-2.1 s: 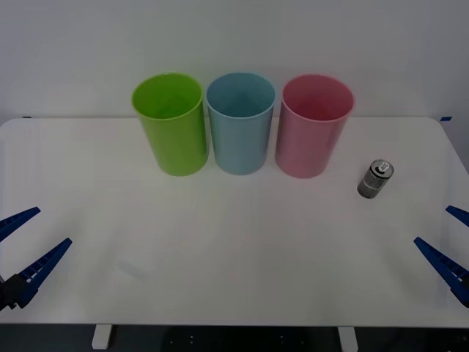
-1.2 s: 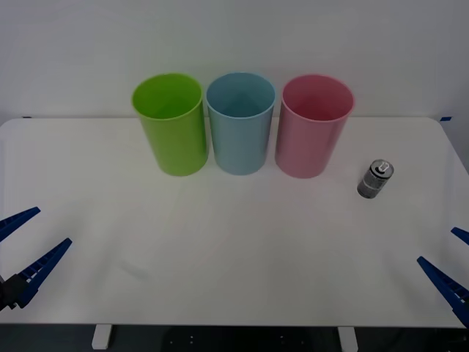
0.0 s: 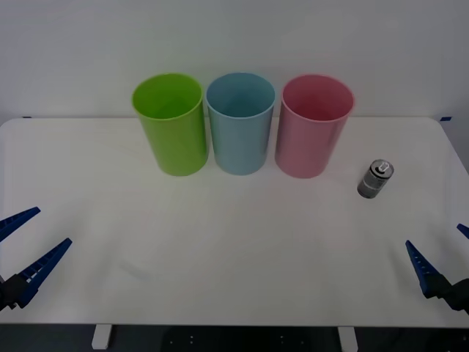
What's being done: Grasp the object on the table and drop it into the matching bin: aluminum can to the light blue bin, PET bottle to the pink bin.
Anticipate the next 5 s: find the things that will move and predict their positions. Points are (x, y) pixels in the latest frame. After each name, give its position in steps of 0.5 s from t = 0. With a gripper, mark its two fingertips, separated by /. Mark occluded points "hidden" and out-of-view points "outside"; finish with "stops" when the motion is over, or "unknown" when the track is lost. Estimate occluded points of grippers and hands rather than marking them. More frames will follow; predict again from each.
robot's right gripper: (412, 243)/(458, 228) (402, 235)/(446, 223) (392, 223)/(432, 215) (383, 213)/(422, 206) (373, 200)/(413, 195) (365, 189)/(405, 185) (358, 183)/(397, 179) (351, 175)/(389, 172) (350, 175)/(386, 171) (361, 174)/(367, 173) (358, 171)/(361, 171)

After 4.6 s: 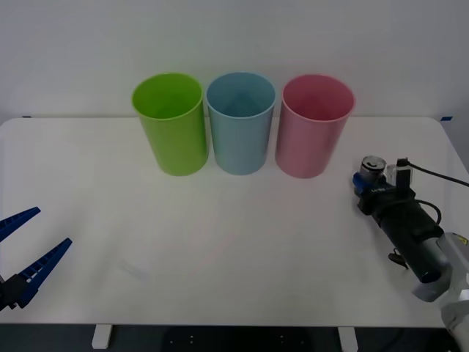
black and silver aluminum can: (369, 177) (367, 177) (365, 180) (359, 170) (349, 140) (338, 106) (321, 76) (296, 56) (269, 49) (250, 45) (248, 42)
robot's right gripper: (362, 173)/(364, 173) (357, 171)/(359, 171) (354, 174)/(356, 173) (344, 166)/(346, 165) (335, 144)/(337, 142) (323, 103)/(325, 101) (303, 71)/(305, 70) (281, 52)/(283, 52) (254, 48)/(256, 48) (236, 43)/(238, 42) (235, 40)/(240, 38)

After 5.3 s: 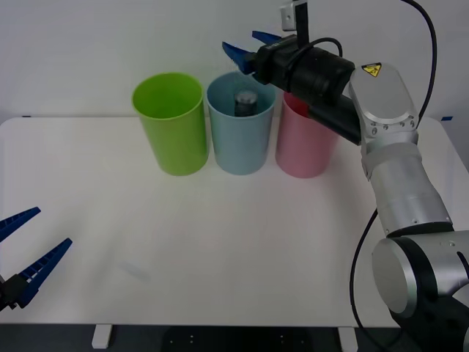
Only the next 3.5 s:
robot's right gripper: (225, 42)/(250, 34) (220, 45)/(256, 33) (242, 50)/(276, 37) (286, 74)/(319, 56) (325, 116)/(359, 93) (366, 176)/(401, 146) (401, 222)/(432, 186) (414, 232)/(441, 193)

